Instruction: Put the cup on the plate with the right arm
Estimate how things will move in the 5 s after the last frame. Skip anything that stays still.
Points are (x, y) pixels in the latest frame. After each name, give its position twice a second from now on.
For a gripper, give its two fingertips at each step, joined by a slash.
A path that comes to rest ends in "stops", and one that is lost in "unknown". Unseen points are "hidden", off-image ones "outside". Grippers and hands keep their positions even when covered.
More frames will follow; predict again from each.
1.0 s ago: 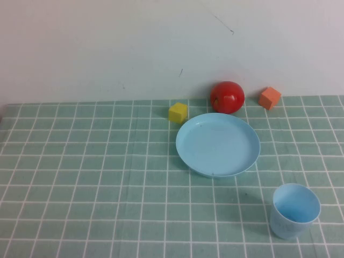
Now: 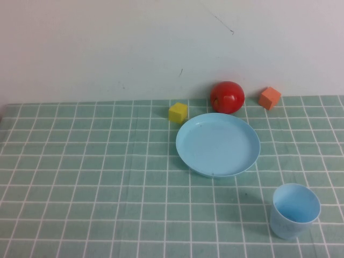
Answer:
light blue cup: (295, 211) (295, 211) (295, 211) (295, 211) (295, 211) (295, 211) (295, 211) (292, 185) (288, 153) (245, 102) (228, 134)
robot's right gripper: outside outside outside outside outside outside (325, 180)/(338, 172) (300, 196)/(311, 187) (299, 168)/(299, 167) (253, 87)/(253, 86) (232, 120)/(233, 119)

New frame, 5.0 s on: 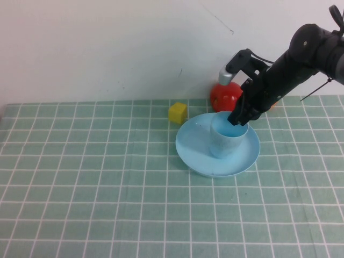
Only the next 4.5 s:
robot's right gripper: (232, 120)/(233, 119) (221, 120)/(227, 113) (271, 41)/(272, 40) outside outside outside outside outside outside outside

